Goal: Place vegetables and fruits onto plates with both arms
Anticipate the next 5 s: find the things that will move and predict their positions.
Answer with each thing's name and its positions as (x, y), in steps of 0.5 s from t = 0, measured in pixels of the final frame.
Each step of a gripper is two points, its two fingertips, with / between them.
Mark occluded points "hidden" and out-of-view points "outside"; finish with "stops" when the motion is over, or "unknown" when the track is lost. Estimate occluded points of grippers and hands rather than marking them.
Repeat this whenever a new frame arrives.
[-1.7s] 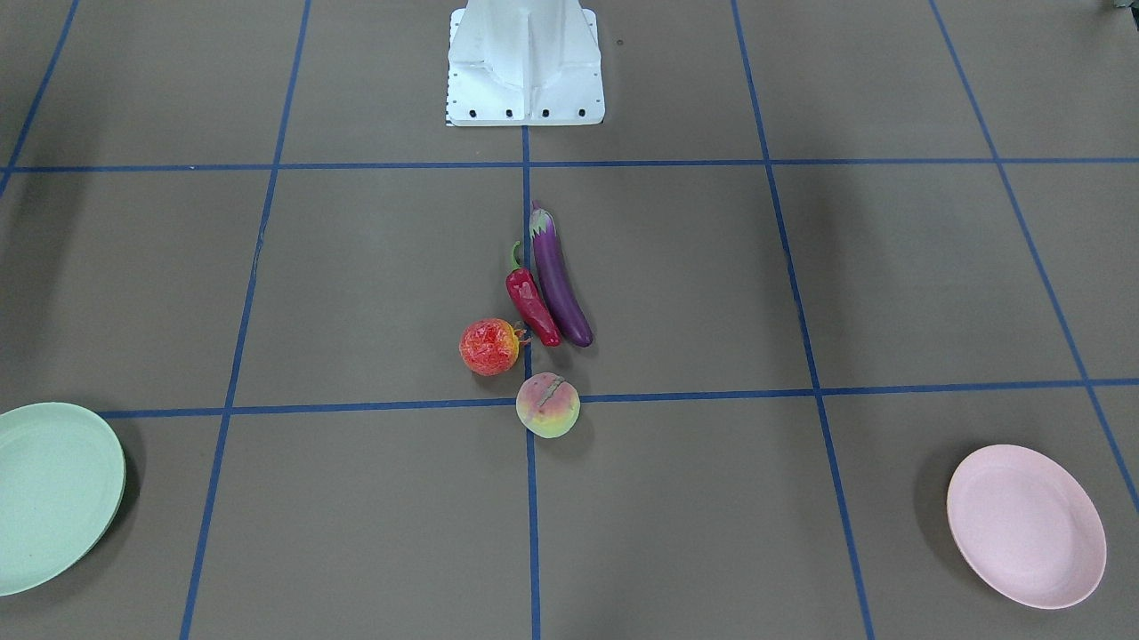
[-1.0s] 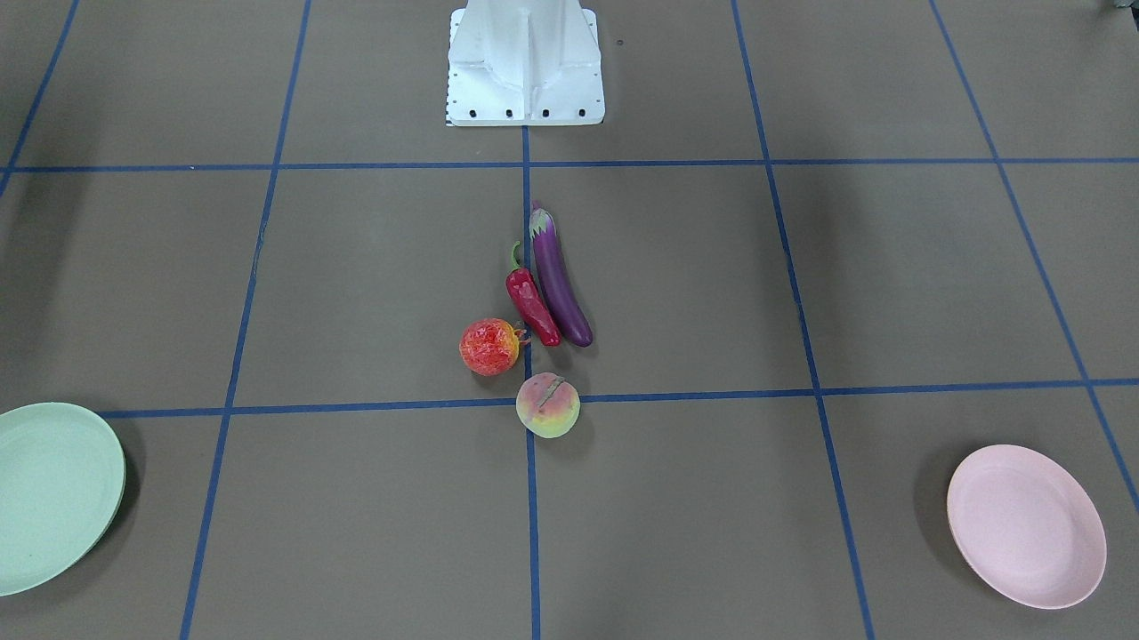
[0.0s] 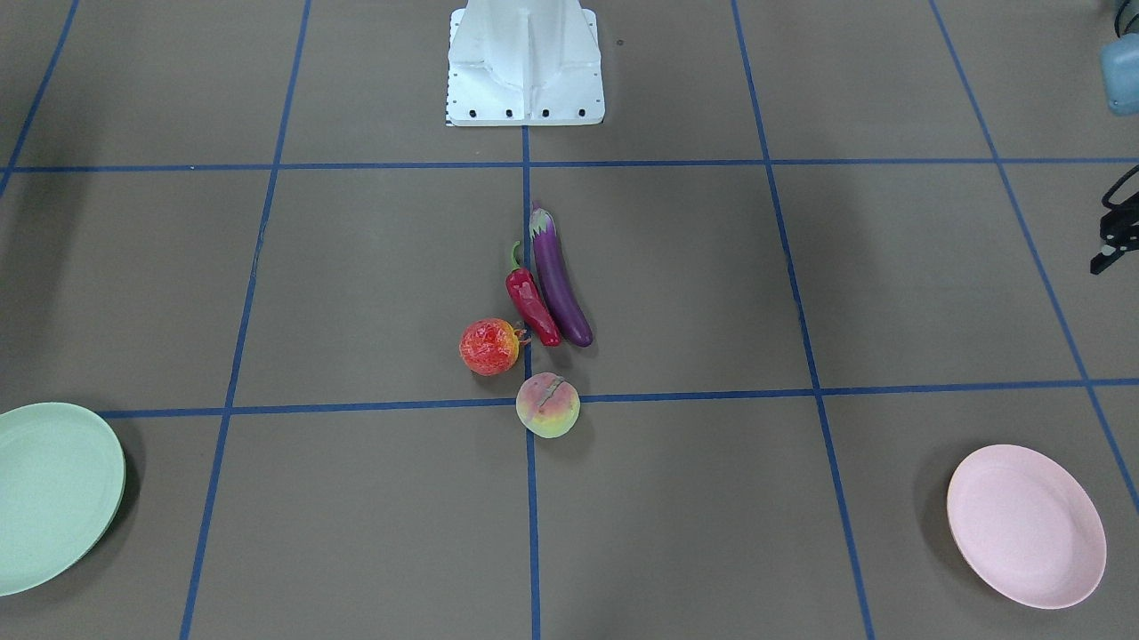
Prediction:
purple eggplant: (559, 279) (559, 279) (559, 279) (559, 279) (559, 279) (559, 279) (559, 279) (564, 281) (570, 283) (580, 286) (662, 312)
robot's left gripper: outside/(1096, 273) (1038, 300)/(962, 273) (849, 270)/(780, 255) (694, 240)/(627, 235) (615, 242)/(552, 242) (590, 262)/(530, 263) (579, 259)/(528, 260) (565, 250)/(527, 250) (553, 245)/(529, 245) (569, 247)/(547, 250) (631, 268)/(607, 272)
robot's right gripper: outside outside outside outside outside outside outside outside outside outside (76, 281)/(1, 293)

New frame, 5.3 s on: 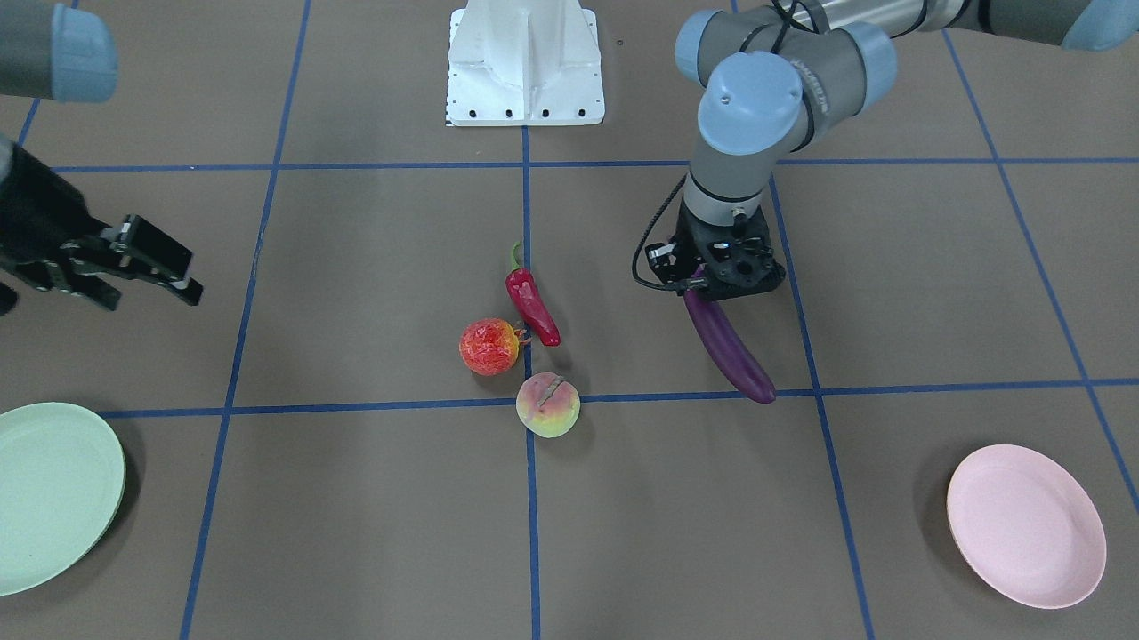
purple eggplant: (717, 331) (811, 368) (889, 399) (922, 413) (956, 427) (976, 436) (984, 441) (991, 445) (1015, 476) (1042, 514) (1025, 516)
red pomegranate: (491, 347) (491, 347) (491, 347) (491, 347) (491, 347) (492, 346) (493, 345) (494, 343) (492, 345) (489, 347) (468, 366)
robot's left gripper: (701, 287)/(678, 290) (805, 323)/(780, 325) (894, 355)/(867, 356) (926, 370)/(899, 370) (947, 376)/(918, 377) (949, 377)/(921, 377) (950, 376)/(921, 377) (960, 383)/(932, 383) (1007, 421)/(979, 420) (1028, 459)/(999, 457) (1037, 471)/(1005, 468)
robot's right gripper: (203, 297)/(126, 303) (376, 318)/(301, 319) (472, 322)/(401, 322) (493, 325)/(424, 326) (508, 349)/(443, 350) (522, 352)/(458, 353) (519, 354)/(461, 354) (522, 349)/(470, 349) (532, 339)/(478, 339) (520, 350)/(464, 349) (497, 372)/(439, 370)

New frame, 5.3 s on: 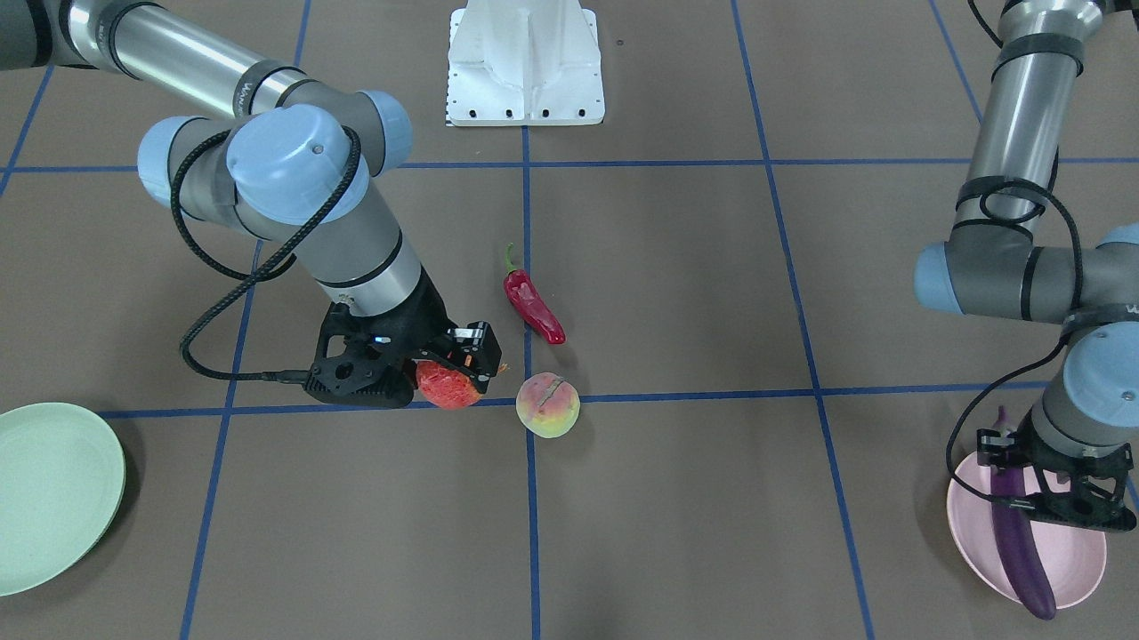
red pomegranate: (454, 379) (309, 428) (163, 478) (50, 516) (37, 516) (24, 517) (35, 515) (52, 513) (67, 510) (62, 511) (57, 512)
robot's left gripper: (1061, 479)/(988, 468) (1062, 486)/(978, 473) (994, 439)/(915, 432) (838, 330)/(766, 336) (730, 274)/(663, 286) (689, 257)/(625, 270) (686, 255)/(621, 268) (653, 239)/(591, 253) (591, 214)/(531, 230) (544, 246)/(486, 264) (543, 280)/(492, 296)
robot's right gripper: (459, 402)/(397, 399) (328, 459)/(258, 460) (192, 490)/(115, 498) (76, 528)/outside (48, 541)/outside (63, 515)/outside (66, 499)/outside (88, 499)/(10, 520) (99, 492)/(11, 514) (79, 488)/outside (59, 484)/outside

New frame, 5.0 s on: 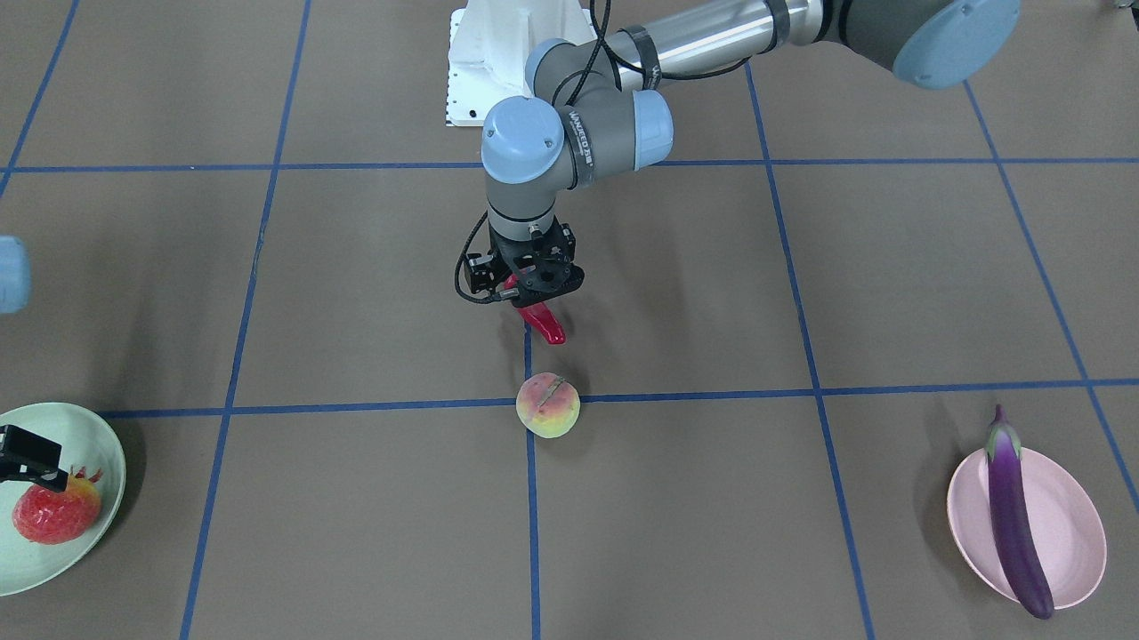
red chili pepper: (534, 302) (535, 307) (537, 313) (562, 321) (664, 341) (766, 361) (911, 382) (1058, 413) (1095, 428) (1114, 434) (1114, 434)
robot's left gripper: (543, 280)/(492, 296) (549, 297)/(504, 312) (541, 314)/(518, 323) (554, 326)/(537, 333) (603, 324)/(583, 331) (721, 361)/(699, 365) (925, 401)/(900, 403) (1058, 427)/(1031, 426) (1111, 450)/(1082, 449) stops
robot's right gripper: (59, 484)/outside (52, 481)/outside (53, 480)/outside (104, 452)/(22, 471) (240, 416)/(164, 427) (361, 400)/(288, 405) (455, 394)/(383, 396) (536, 388)/(464, 393) (575, 384)/(505, 392) (584, 384)/(516, 395) (575, 393)/(508, 404)

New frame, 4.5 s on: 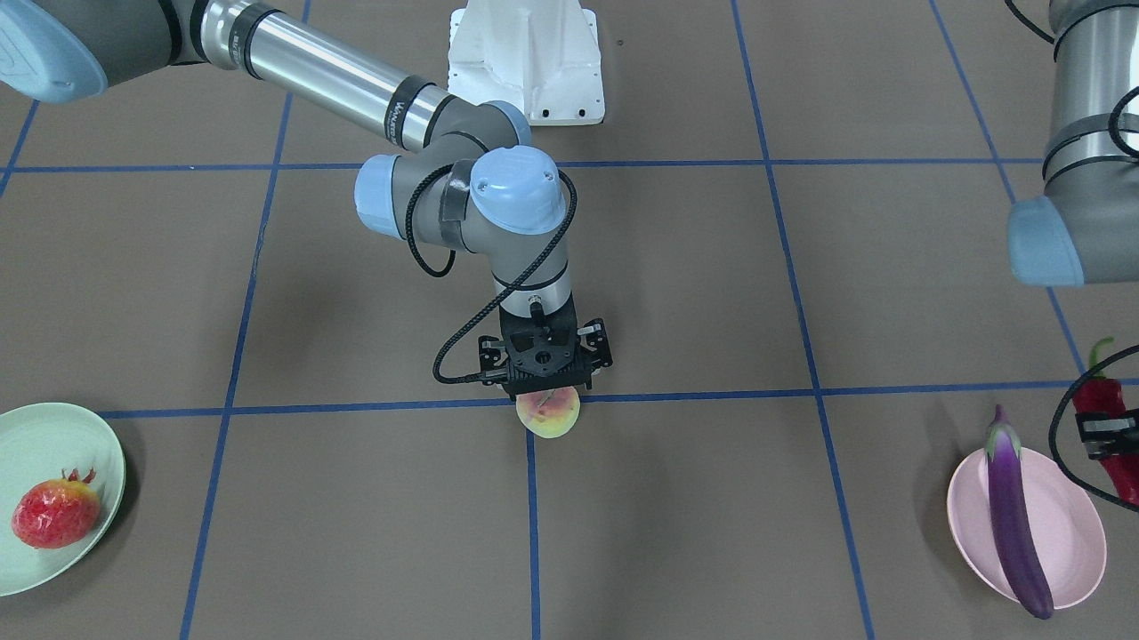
red chili pepper: (1114, 434) (1114, 434) (1118, 435) (1121, 440) (1118, 457) (1115, 475) (1101, 493) (1074, 511) (1063, 517) stops
yellow-pink peach: (548, 405) (548, 405) (551, 405) (556, 405) (568, 406) (580, 407) (582, 409) (575, 412) (518, 432) (439, 459) (187, 512)
robot's left gripper: (1117, 452)/(1089, 451) (1118, 452)/(1089, 451) (1123, 452)/(1095, 452) (1128, 453)/(1099, 452) outside/(1117, 457) outside/(1123, 490) (1094, 504)/(1068, 501) (1091, 519)/(1064, 515) (1109, 534)/(1048, 526) (1128, 550)/(1033, 539) (1106, 537)/(1009, 525)
robot's right gripper: (584, 384)/(516, 395) (575, 393)/(508, 404) (584, 397)/(518, 410) (585, 400)/(523, 413) (598, 396)/(540, 409) (616, 396)/(554, 409) (615, 400)/(549, 413) (610, 402)/(541, 416) (588, 412)/(515, 426) (479, 450)/(401, 466) (241, 500)/(151, 527)

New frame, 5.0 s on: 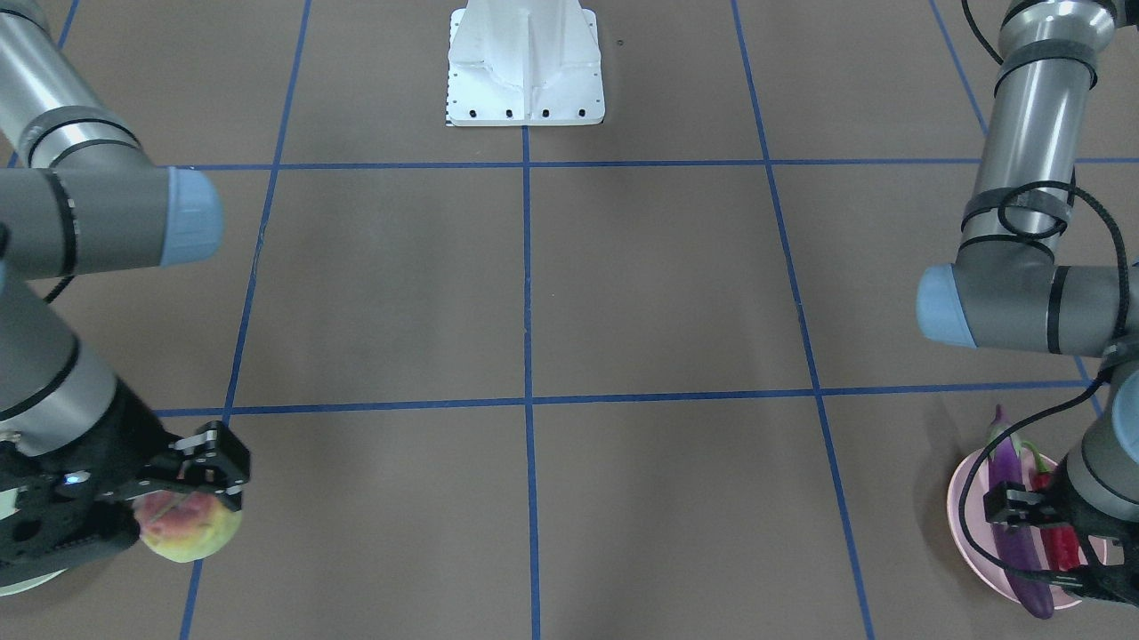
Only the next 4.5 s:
yellow-pink peach: (187, 512) hidden hidden hidden (0, 455) stops
robot's left gripper: (1106, 537)/(1009, 525) (1102, 529)/(1002, 518) (1101, 529)/(1000, 517) (1101, 528)/(999, 518) (1101, 528)/(999, 518) (1101, 527)/(1000, 518) (1125, 523)/(1023, 510) outside/(1133, 447) outside outside
robot's right gripper: (243, 500)/(153, 527) (0, 496)/outside outside outside (4, 450)/outside outside outside outside outside outside

